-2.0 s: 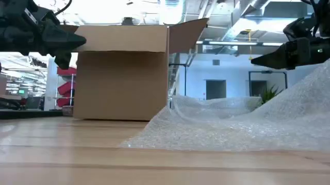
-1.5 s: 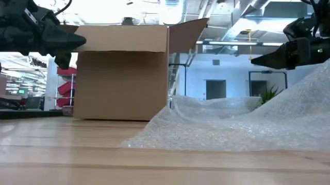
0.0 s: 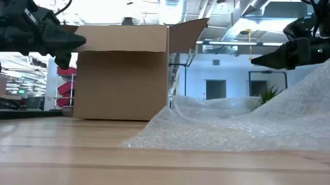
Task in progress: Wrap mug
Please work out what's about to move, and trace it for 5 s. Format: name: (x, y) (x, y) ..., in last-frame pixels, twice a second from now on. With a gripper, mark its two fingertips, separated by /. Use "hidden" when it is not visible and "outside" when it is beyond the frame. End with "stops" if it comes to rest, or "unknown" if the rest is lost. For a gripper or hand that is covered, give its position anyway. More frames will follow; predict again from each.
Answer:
open cardboard box: (123, 72) (123, 72) (123, 72) (123, 72) (123, 67) (128, 66) (133, 66) stops
left gripper: (86, 40)/(84, 42) (86, 40)/(84, 42) (86, 40)/(84, 42) (86, 40)/(84, 42) (75, 38)/(72, 42) (79, 28)/(71, 38) (87, 18)/(74, 33) outside outside outside outside

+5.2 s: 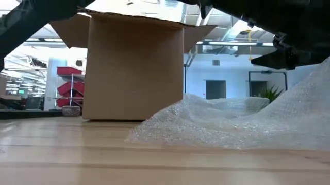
bubble wrap sheet: (252, 120) (249, 121) (245, 121) (245, 122) (243, 126) stops
green patterned mug: hidden hidden (317, 92) (321, 87) (317, 1) (63, 10) (19, 60) (4, 83) (10, 90) (15, 92) (14, 92)
left gripper: outside outside (329, 85)/(325, 77) (329, 80)/(327, 73) outside outside (0, 51)/(5, 49) (0, 58)/(5, 55) (1, 74)/(7, 71) (0, 76)/(8, 73) outside

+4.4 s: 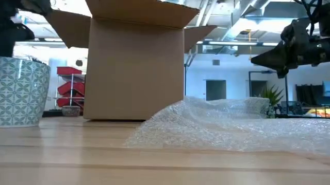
open cardboard box: (135, 64) (135, 64) (135, 64) (135, 64) (135, 63) (134, 65) (132, 65) (129, 62) (127, 59) (120, 65) (119, 70)
left gripper: (0, 76)/(8, 73) outside outside outside outside (123, 21)/(119, 22) (120, 25)/(117, 25) (116, 33)/(114, 32) (112, 41)/(111, 38) (109, 45)/(107, 42) (107, 48)/(106, 45)

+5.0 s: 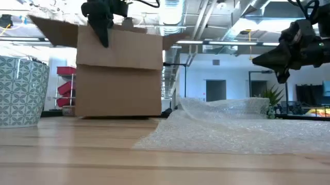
bubble wrap sheet: (246, 131) (246, 131) (246, 131) (246, 131) (246, 131) (246, 131) (247, 117) (247, 99) (247, 82) (248, 82) (252, 79)
left gripper: (107, 48)/(106, 45) (103, 38)/(104, 34) outside outside outside outside outside outside (123, 23)/(106, 27) (212, 116)/(217, 108) (285, 90)/(287, 86)
right gripper: (252, 62)/(253, 60) (252, 69)/(253, 64) (251, 77)/(253, 72) (268, 51)/(262, 30) (264, 29)/(254, 8) (299, 92)/(292, 85) outside outside outside outside outside

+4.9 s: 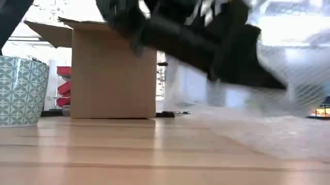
bubble wrap sheet: (253, 80) (247, 77) (230, 75) (178, 90) (166, 141) (165, 141) (168, 134) (168, 141) (168, 140) (168, 143) (168, 143)
left gripper: (285, 90)/(287, 86) outside outside outside (126, 15)/(114, 10) outside outside outside outside outside outside
right gripper: outside outside outside outside outside (161, 132)/(159, 128) (117, 137)/(135, 133) (181, 115)/(179, 111) (148, 138)/(162, 138) (181, 141)/(180, 136) (174, 143)/(173, 139)

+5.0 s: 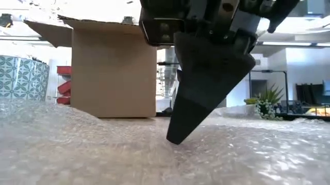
bubble wrap sheet: (168, 143) (166, 142) (165, 142) (165, 141) (165, 141) (160, 140) (162, 135) (167, 133) (169, 130) (170, 129) (170, 133)
green patterned mug: (14, 92) (14, 92) (20, 92) (22, 93) (35, 78) (61, 33) (70, 10) (72, 11) (78, 13) (91, 18) (118, 41)
left gripper: outside (6, 42)/(10, 36) (5, 47)/(20, 48) (7, 65)/(23, 65) (25, 62)/(32, 58) outside outside outside outside outside outside
right gripper: (174, 143)/(173, 139) (159, 137)/(165, 138) (151, 134)/(158, 135) (138, 126)/(146, 128) (117, 118)/(126, 121) (76, 124)/(101, 125) (81, 127)/(102, 125) (131, 95)/(138, 95) (140, 101)/(146, 100) (159, 89)/(167, 88) (222, 33)/(225, 34)

